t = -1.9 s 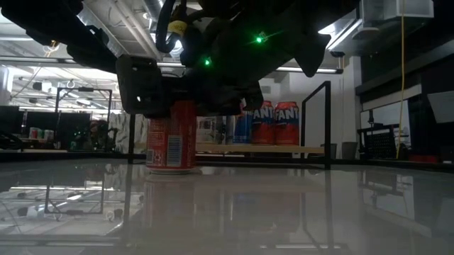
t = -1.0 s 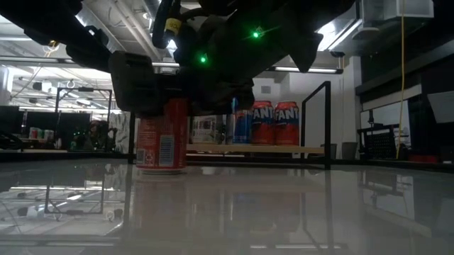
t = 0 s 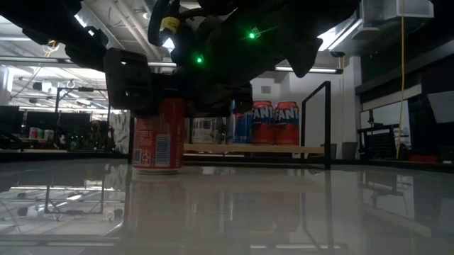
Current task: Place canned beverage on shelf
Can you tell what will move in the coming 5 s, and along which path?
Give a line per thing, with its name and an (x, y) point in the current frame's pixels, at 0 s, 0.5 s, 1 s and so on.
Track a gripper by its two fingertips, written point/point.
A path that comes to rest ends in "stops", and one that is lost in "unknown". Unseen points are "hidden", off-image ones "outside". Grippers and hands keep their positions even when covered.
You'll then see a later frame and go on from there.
red Fanta can: (159, 125) (172, 115) (185, 105) (184, 108) (174, 120) (166, 124) stops
robot's right gripper: (138, 113)/(180, 115) (131, 109)/(180, 114) (141, 91)/(185, 99) (162, 70)/(209, 77) (151, 83)/(197, 88) (147, 99)/(190, 109) (145, 102)/(188, 110) (137, 108)/(191, 117) (153, 94)/(198, 102) (168, 69)/(216, 77) (92, 105)/(156, 119)

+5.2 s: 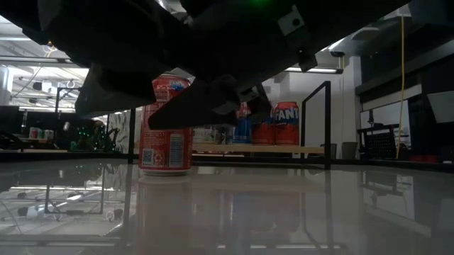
red Fanta can: (167, 125) (167, 125) (167, 125) (167, 125) (167, 125) (167, 125) (166, 125) (163, 125) (156, 124) (150, 123) (150, 123)
robot's left gripper: (124, 73)/(99, 53) (128, 65)/(104, 40) (169, 28)/outside (193, 71)/(187, 50) (188, 85)/(180, 60) (183, 89)/(175, 63) (175, 98)/(165, 69) (165, 107)/(155, 80) (149, 108)/(135, 79) (132, 110)/(111, 76) (120, 106)/(90, 66)
robot's right gripper: (85, 108)/(151, 122) (103, 46)/(161, 72) outside outside (145, 16)/(187, 44) (125, 83)/(169, 95) (131, 85)/(173, 95) (133, 85)/(175, 95) (136, 87)/(177, 96) (140, 87)/(181, 95) (144, 84)/(184, 92)

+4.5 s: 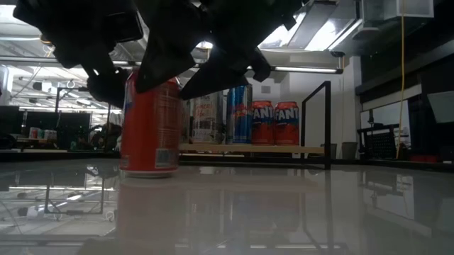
robot's left gripper: (132, 110)/(111, 76) (120, 106)/(90, 66) (110, 122)/(83, 96) (139, 110)/(120, 97) (146, 98)/(121, 77) (129, 109)/(101, 85) (119, 107)/(85, 77) (119, 106)/(84, 76) (119, 106)/(85, 77) (120, 106)/(86, 78) (125, 106)/(95, 80)
robot's right gripper: (140, 87)/(181, 95) (144, 84)/(184, 92) (153, 81)/(190, 90) (128, 76)/(170, 99) (135, 70)/(175, 87) (141, 78)/(179, 90) (143, 84)/(179, 94) (152, 75)/(184, 83) (146, 48)/(176, 67) (113, 9)/(144, 45) (122, 32)/(151, 59)

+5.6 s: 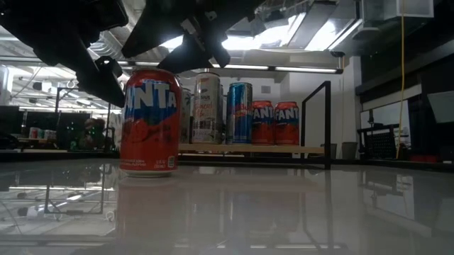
robot's right gripper: (127, 55)/(156, 74) (130, 58)/(159, 75) (125, 78)/(156, 91) (124, 80)/(154, 94) (122, 81)/(152, 97) (119, 77)/(150, 93) (114, 79)/(151, 98) (111, 75)/(152, 97) (116, 76)/(147, 94) (117, 79)/(151, 99) (120, 77)/(148, 96)

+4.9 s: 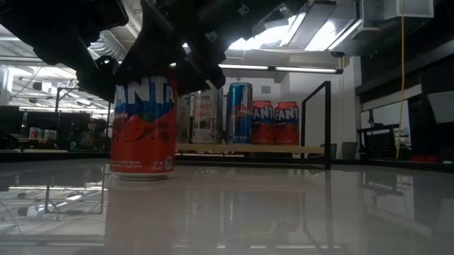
red Fanta can: (144, 121) (159, 90) (195, 57) (232, 27) (268, 18) (286, 27) (281, 75) (278, 99) (278, 108) (279, 116) (280, 117)
robot's left gripper: (125, 105)/(95, 78) (126, 105)/(97, 78) (132, 103)/(108, 80) (141, 93)/(119, 66) (145, 87)/(125, 56) (151, 79)/(131, 43) (151, 79)/(132, 43) (155, 79)/(142, 49) (158, 79)/(147, 51) stops
robot's right gripper: (121, 82)/(149, 99) (132, 51)/(157, 73) (147, 8)/(168, 35) outside/(223, 20) outside/(254, 10) (271, 2)/(276, 17) (266, 58)/(272, 69) (267, 85)/(272, 93) (267, 97)/(271, 104) (268, 100)/(272, 106) (268, 100)/(273, 107)

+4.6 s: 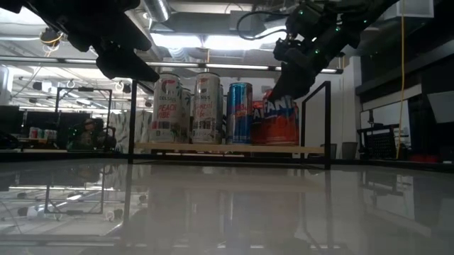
robot's left gripper: (158, 79)/(148, 51) (158, 79)/(150, 52) (158, 79)/(150, 52) (158, 79)/(150, 51) (196, 32)/(196, 1) outside outside outside (122, 30)/(122, 30) (119, 39)/(119, 39) (122, 54)/(122, 54)
robot's right gripper: (268, 101)/(272, 107) (268, 100)/(273, 107) (268, 101)/(273, 107) (263, 88)/(267, 96) (274, 39)/(278, 54) outside/(278, 19) outside outside/(346, 3) (366, 23)/(365, 24) (369, 36)/(369, 36) (361, 60)/(361, 60)

